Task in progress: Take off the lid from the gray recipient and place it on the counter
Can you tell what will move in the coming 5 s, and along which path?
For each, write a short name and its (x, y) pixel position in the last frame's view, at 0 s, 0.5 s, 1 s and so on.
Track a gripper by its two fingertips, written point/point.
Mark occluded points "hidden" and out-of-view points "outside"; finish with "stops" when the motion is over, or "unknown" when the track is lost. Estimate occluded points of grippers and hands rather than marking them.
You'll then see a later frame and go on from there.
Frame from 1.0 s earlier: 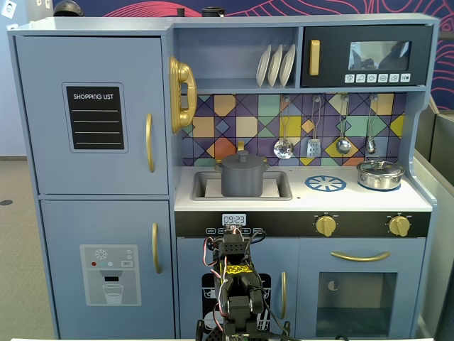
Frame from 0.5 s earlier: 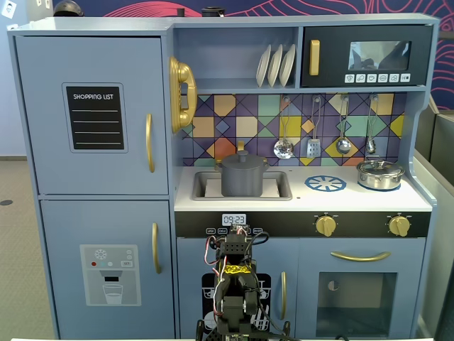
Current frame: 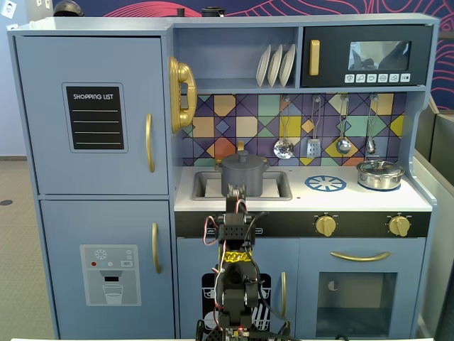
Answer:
gray pot lid: (243, 161) (243, 161) (243, 161) (243, 161) (243, 161) (243, 156) (250, 153) (286, 164) (309, 179) (318, 189) (319, 191)
black robot gripper: (234, 211)/(240, 211) (231, 159)/(237, 159) (234, 157)/(244, 157) (238, 154)/(252, 154) (239, 154)/(248, 154) (239, 149)/(246, 149) (246, 145)/(253, 145) (283, 157)/(290, 158) (305, 171)/(312, 173) (313, 182)/(321, 183) (314, 183)/(325, 184)

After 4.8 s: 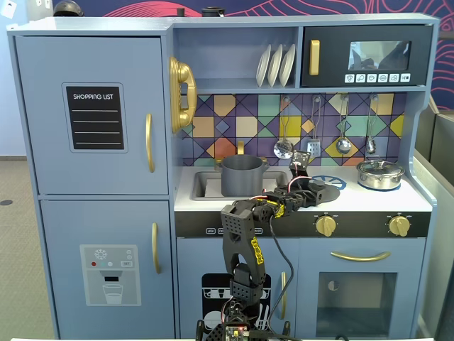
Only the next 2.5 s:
black robot gripper: (313, 184)/(323, 185) (315, 183)/(326, 184) (293, 176)/(303, 178) (249, 186)/(256, 187) (234, 235)/(240, 235) (231, 251)/(236, 251)

